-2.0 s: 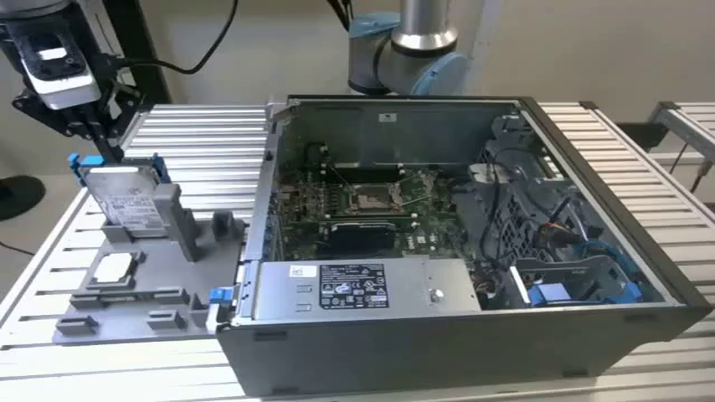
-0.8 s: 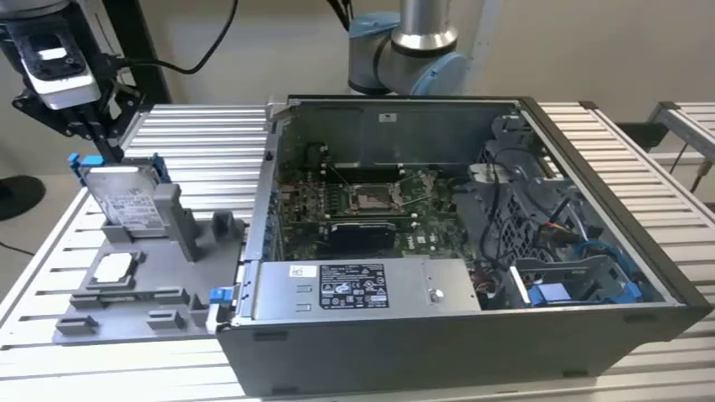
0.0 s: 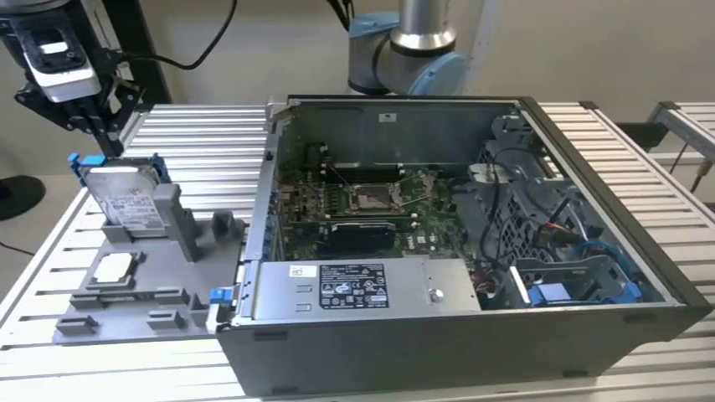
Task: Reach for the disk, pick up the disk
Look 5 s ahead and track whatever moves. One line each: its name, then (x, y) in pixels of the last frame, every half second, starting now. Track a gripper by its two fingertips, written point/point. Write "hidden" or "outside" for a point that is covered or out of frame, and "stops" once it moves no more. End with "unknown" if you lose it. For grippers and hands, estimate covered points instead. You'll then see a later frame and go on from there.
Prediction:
gripper: (120, 155)/(120, 155) (103, 155)/(103, 155) (89, 153)/(89, 153) stops

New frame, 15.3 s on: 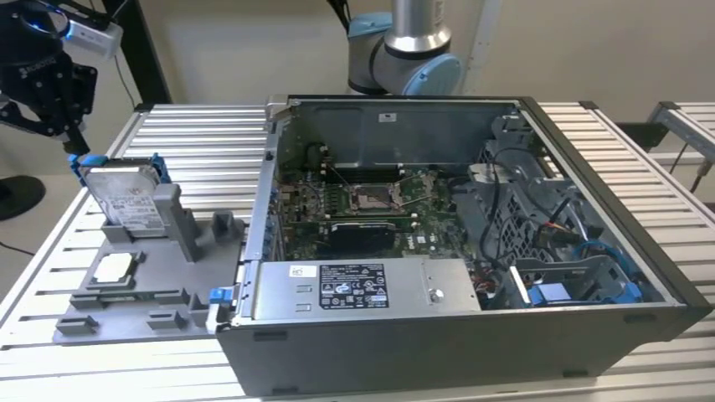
gripper: (83, 154)/(83, 154) (82, 155)/(82, 155) (83, 155)/(83, 155) (83, 154)/(83, 154) (85, 152)/(85, 152) (85, 152)/(85, 152) (85, 152)/(85, 152) (85, 152)/(85, 152) (85, 152)/(85, 152) (85, 152)/(85, 152) (97, 124)/(61, 166)

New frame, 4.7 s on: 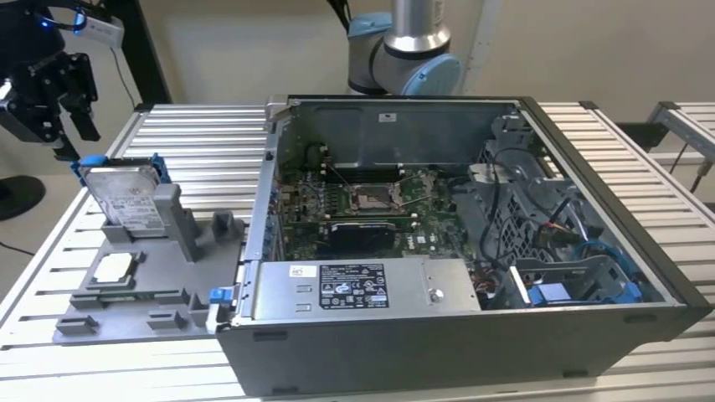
gripper: (97, 124)/(61, 166) (97, 124)/(61, 166) (99, 124)/(64, 166) (102, 128)/(68, 170) (105, 133)/(72, 175) (107, 136)/(74, 178) (107, 137)/(75, 179) (107, 137)/(75, 179) (108, 138)/(76, 180) (110, 142)/(78, 184) (113, 147)/(82, 189)

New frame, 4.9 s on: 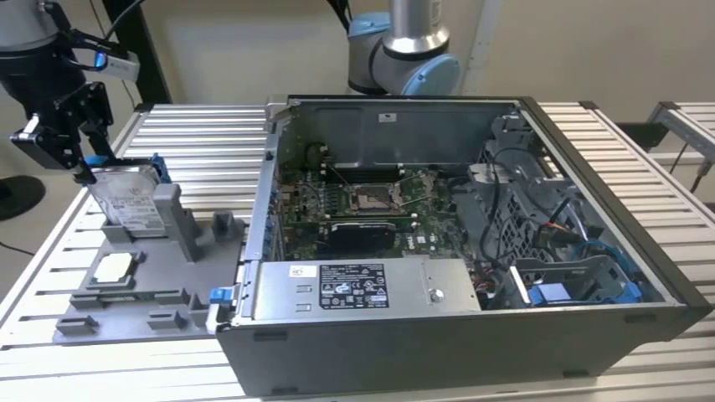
gripper: (112, 146)/(81, 188) (115, 151)/(85, 193) (119, 156)/(89, 198) (121, 158)/(92, 200) (121, 158)/(92, 200) (122, 159)/(93, 201) (124, 161)/(95, 203) (127, 166)/(99, 208) (130, 168)/(103, 210) stops

